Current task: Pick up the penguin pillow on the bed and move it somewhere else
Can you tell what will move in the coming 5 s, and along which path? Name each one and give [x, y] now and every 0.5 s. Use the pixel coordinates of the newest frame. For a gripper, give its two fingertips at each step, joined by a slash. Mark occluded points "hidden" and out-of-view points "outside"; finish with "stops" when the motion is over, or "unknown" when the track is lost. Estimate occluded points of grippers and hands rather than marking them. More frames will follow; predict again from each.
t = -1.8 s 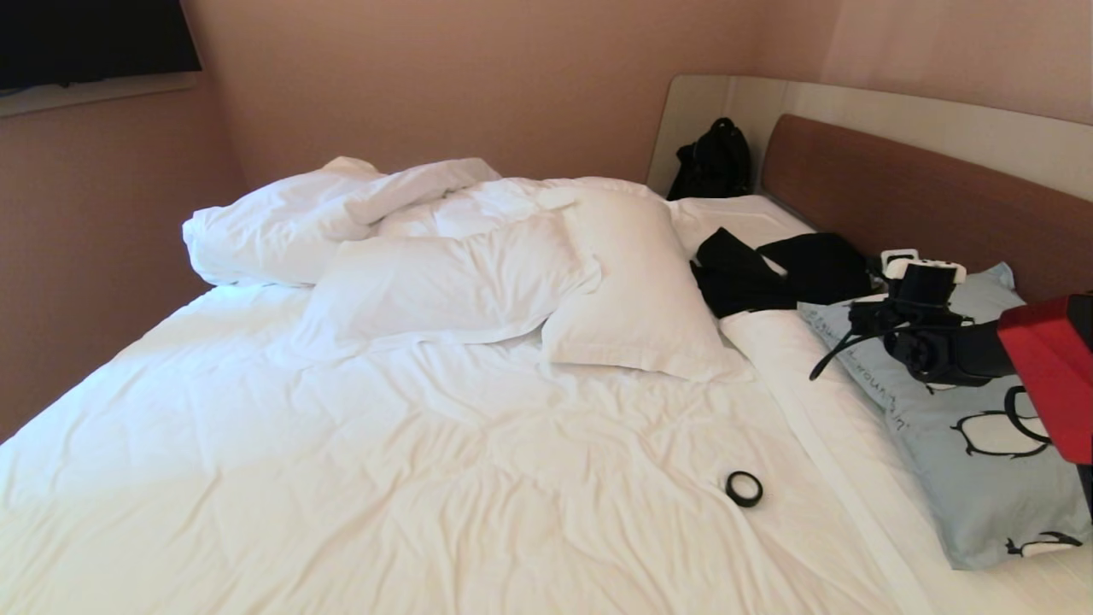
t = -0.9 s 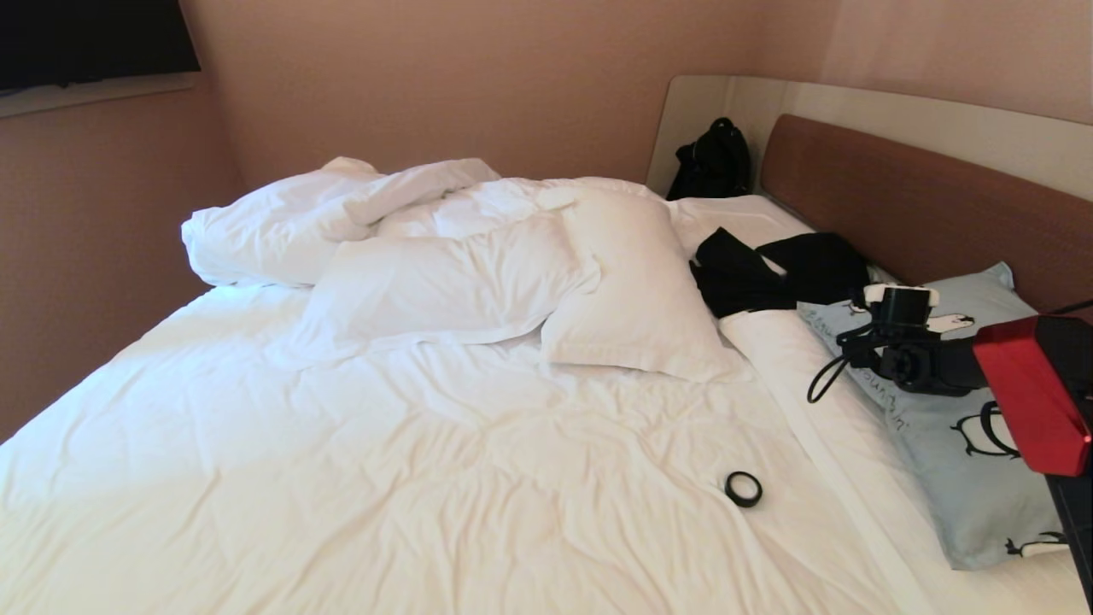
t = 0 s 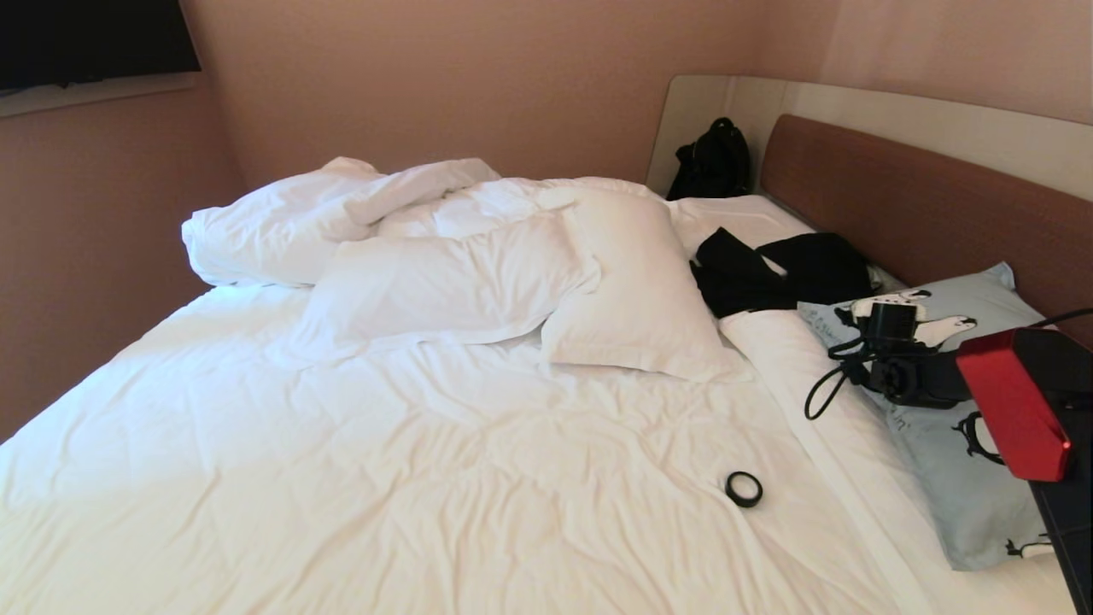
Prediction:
light blue penguin pillow: [973, 403] [975, 401] [975, 401] [977, 401] [978, 399] [980, 396] [986, 397] [993, 398] [996, 398] [990, 398] [985, 398]
robot's right gripper: [855, 352]/[921, 341] [873, 356]/[939, 341] [886, 355]/[937, 343] [912, 347]/[912, 347] [914, 340]/[914, 340] [918, 332]/[918, 332] [926, 324]/[927, 324] [931, 327]/[931, 327] [922, 317]/[922, 317] [910, 316]/[911, 316] [909, 315]/[909, 315]

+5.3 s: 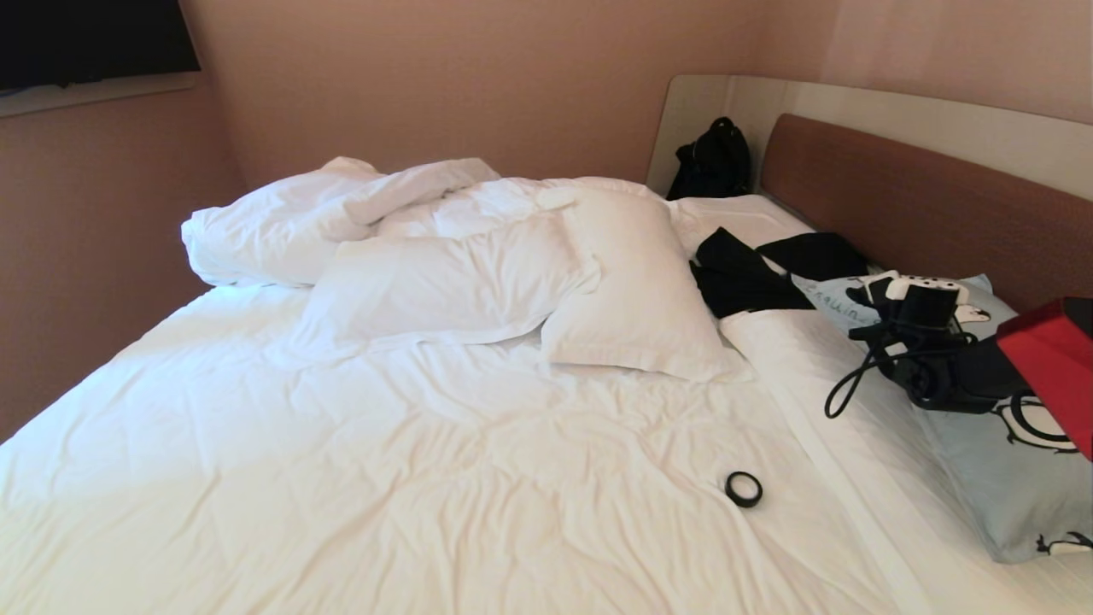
light blue penguin pillow: [984, 398] [982, 399] [963, 410] stops
robot's right gripper: [909, 313]/[909, 313] [906, 314]/[906, 314] [889, 323]/[921, 313] [879, 314]/[939, 295] [923, 260]/[939, 255] [1073, 187]/[1074, 187] outside outside outside outside outside

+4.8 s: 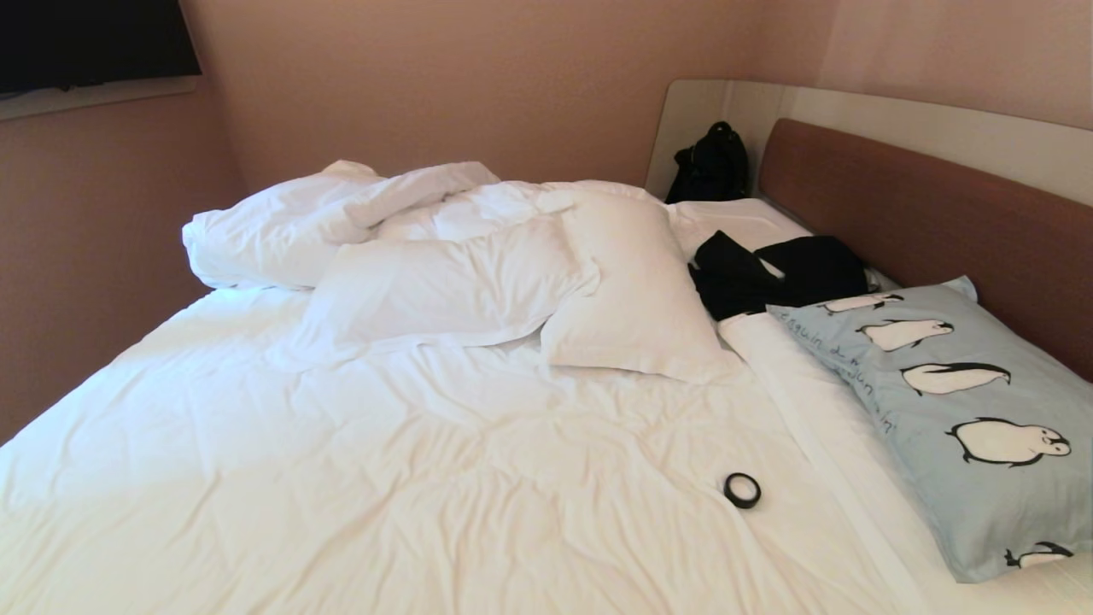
robot's right gripper: outside outside outside outside outside outside outside outside outside [1042, 390]/[1042, 390] [1048, 289]/[1048, 290]

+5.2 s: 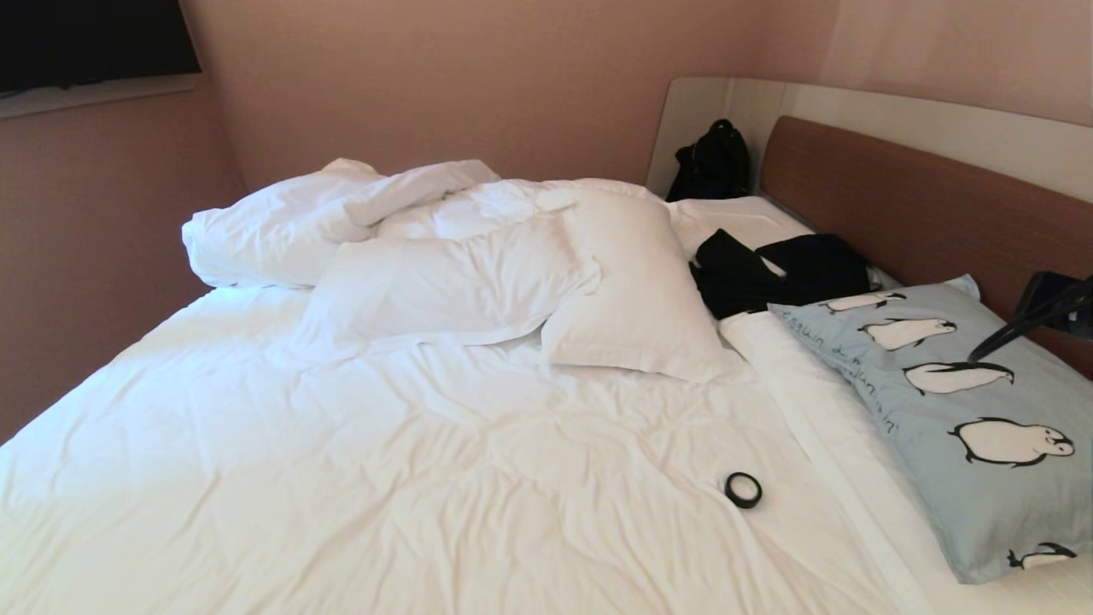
light blue penguin pillow: [963, 412] [963, 412] [963, 412] [963, 412] [962, 409] [962, 407] [963, 403] [966, 398] [960, 387] [949, 374] [939, 356]
robot's right gripper: [1028, 292]/[1028, 292] [983, 327]/[987, 328] [987, 333]/[1042, 350] [977, 356]/[1052, 377] [937, 396]/[1009, 419] [919, 423]/[984, 443] [942, 410]/[970, 419] [973, 382]/[974, 382] [1001, 335]/[1002, 335] [1013, 302]/[1013, 303] [974, 270]/[974, 270]

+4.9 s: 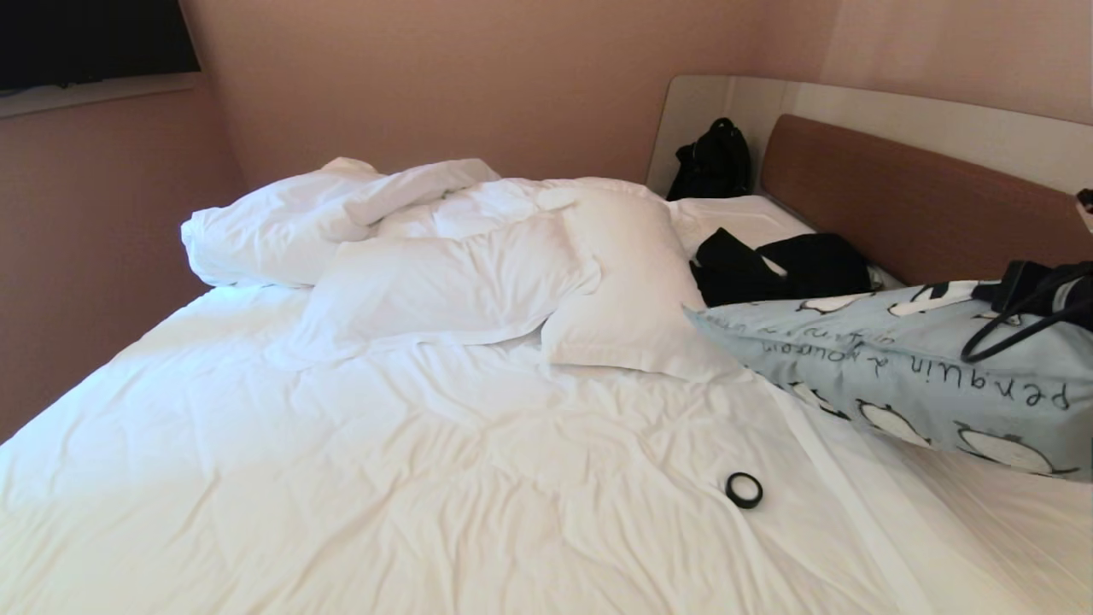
light blue penguin pillow: [941, 364] [933, 334] [912, 314] [872, 325] [821, 343] [842, 345] [847, 347] [834, 347] stops
robot's right gripper: [974, 280]/[974, 280] [981, 238]/[982, 238] [979, 210]/[980, 210] [915, 212]/[915, 212] [829, 233]/[830, 233] [836, 232]/[837, 232] [838, 233]/[838, 233] [835, 234]/[836, 234] stops

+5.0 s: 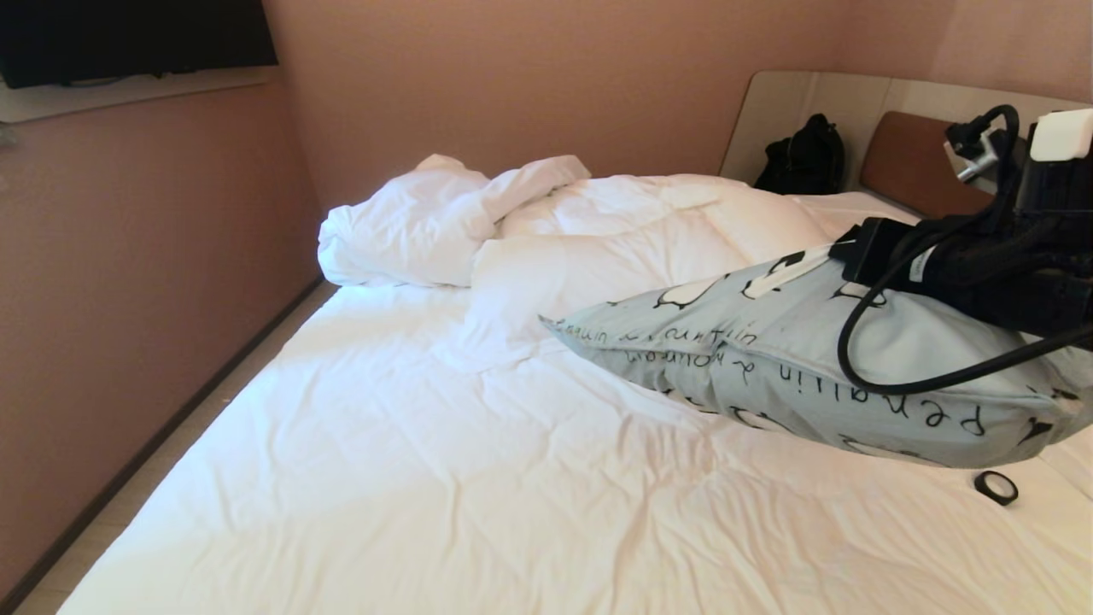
light blue penguin pillow: [830, 354] [828, 359] [816, 362] [775, 366] [734, 369] [672, 378] [640, 380] [644, 414] [652, 457] stops
robot's right gripper: [831, 241]/[831, 241] [826, 243]/[827, 244] [816, 248]/[816, 248] [794, 258]/[795, 258] [729, 277]/[730, 277] [665, 298]/[665, 298] [645, 287]/[645, 287] [645, 356]/[645, 356] [656, 428]/[674, 421] [673, 353]/[716, 341] [904, 255]/[904, 255]

